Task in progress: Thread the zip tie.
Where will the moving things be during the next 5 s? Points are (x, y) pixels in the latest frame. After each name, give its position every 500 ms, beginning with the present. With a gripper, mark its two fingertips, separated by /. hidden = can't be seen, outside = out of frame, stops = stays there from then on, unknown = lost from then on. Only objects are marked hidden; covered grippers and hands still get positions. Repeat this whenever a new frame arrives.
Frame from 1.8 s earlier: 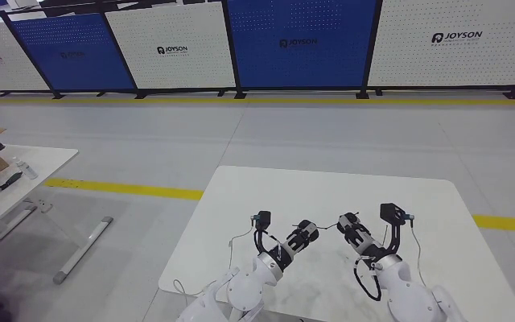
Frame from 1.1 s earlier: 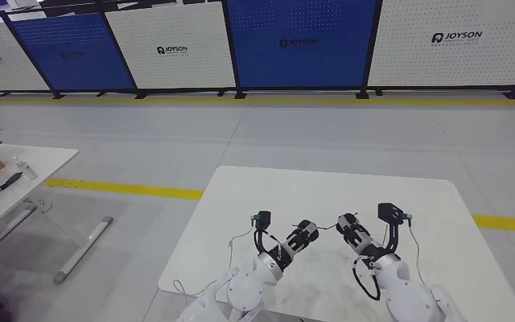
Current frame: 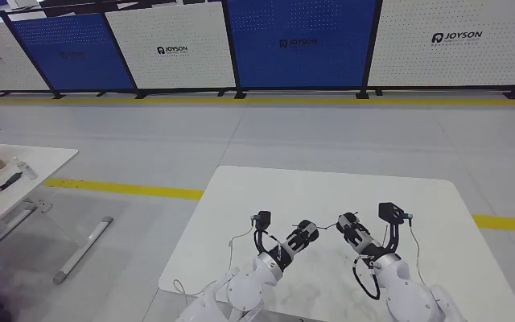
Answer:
robot's right gripper: (337, 216)/(338, 216) (337, 217)/(337, 217) (336, 218)/(336, 218) (330, 218)/(330, 218) (331, 216)/(336, 219) (330, 220)/(340, 225) (331, 224)/(339, 227) (329, 224)/(330, 225) (332, 224)/(334, 224) (328, 224)/(351, 233) (332, 225)/(341, 228)

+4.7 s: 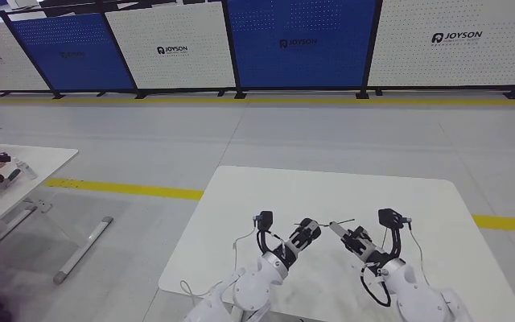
robot's left gripper: (318, 220)/(318, 220) (319, 222)/(319, 222) (320, 222)/(320, 222) (315, 230)/(329, 225) (323, 228)/(324, 228) (326, 231)/(326, 231) stops
robot's right gripper: (328, 224)/(352, 233) (335, 226)/(336, 226) (334, 225)/(334, 225) (336, 225)/(336, 225) (334, 227)/(334, 228) (333, 229)/(333, 229) (334, 227)/(334, 228) (332, 225)/(339, 227) (337, 224)/(337, 224) (335, 226)/(335, 226) (333, 227)/(338, 229)

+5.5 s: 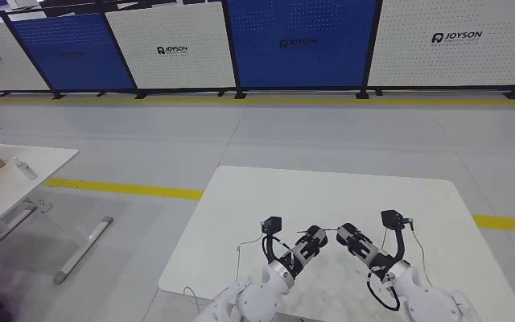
black zip tie: (314, 231) (316, 232) (320, 228) (317, 227) (315, 229) (312, 226) (308, 224) (304, 222) (305, 222) (307, 223) (311, 226)
black zip tie: (343, 229) (342, 229) (343, 229) (343, 229) (342, 229) (339, 224) (336, 219) (333, 214) (334, 213) (335, 213) (338, 218)
robot's left gripper: (326, 228)/(326, 228) (329, 230)/(330, 230) (328, 228)/(329, 228) (324, 225)/(325, 225) (321, 224)/(324, 223) (326, 226)/(326, 226) (326, 226)/(326, 226) (313, 214)/(314, 214) (314, 212)/(314, 212) (314, 213)/(315, 213) (318, 218)/(318, 218)
robot's right gripper: (336, 228)/(336, 228) (334, 228)/(334, 228) (335, 228)/(335, 228) (336, 228)/(336, 228) (336, 228)/(336, 228) (335, 228)/(335, 228) (331, 227)/(337, 229) (329, 230)/(350, 237) (334, 228)/(358, 237) (328, 234)/(360, 236) (323, 232)/(345, 234)

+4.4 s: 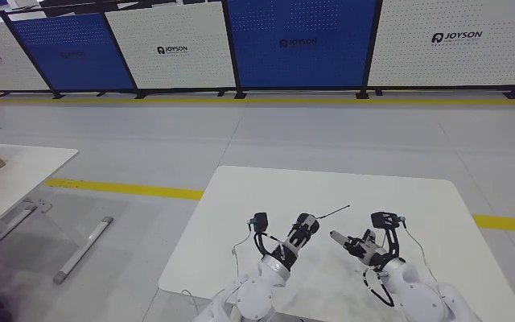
black zip tie: (306, 222) (310, 225) (315, 229) (316, 229) (317, 231) stops
black zip tie: (334, 213) (337, 217) (341, 221) (343, 222) (343, 225) (340, 226) (336, 227) (331, 229) (327, 231) (321, 233) (318, 234)
robot's left gripper: (314, 213)/(315, 213) (317, 217)/(317, 217) (321, 221)/(321, 221) (323, 222)/(324, 222) stops
robot's right gripper: (329, 234)/(361, 236) (324, 233)/(348, 235) (325, 230)/(334, 231) (324, 231)/(332, 231) (324, 230)/(331, 230) (324, 230)/(329, 230) (325, 231)/(326, 231) (323, 233)/(324, 233) (320, 238)/(320, 238) (317, 241)/(317, 241) (317, 242)/(317, 242)

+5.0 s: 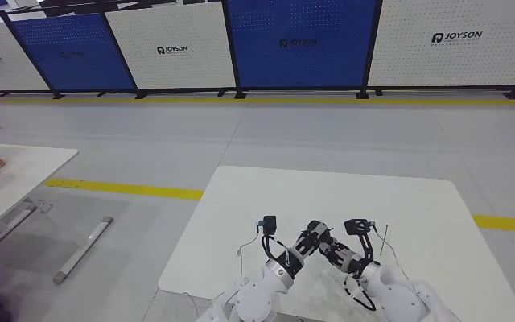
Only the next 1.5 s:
black zip tie: (314, 233) (309, 230) (302, 224) (298, 224)
black zip tie: (318, 234) (313, 230) (306, 224) (302, 223)
robot's left gripper: (326, 222)/(326, 221) (322, 219)/(322, 219) (310, 214)/(310, 213) (306, 214)/(306, 214)
robot's right gripper: (317, 242)/(317, 242) (318, 240)/(318, 240) (357, 219)/(373, 227) (418, 211)/(415, 230)

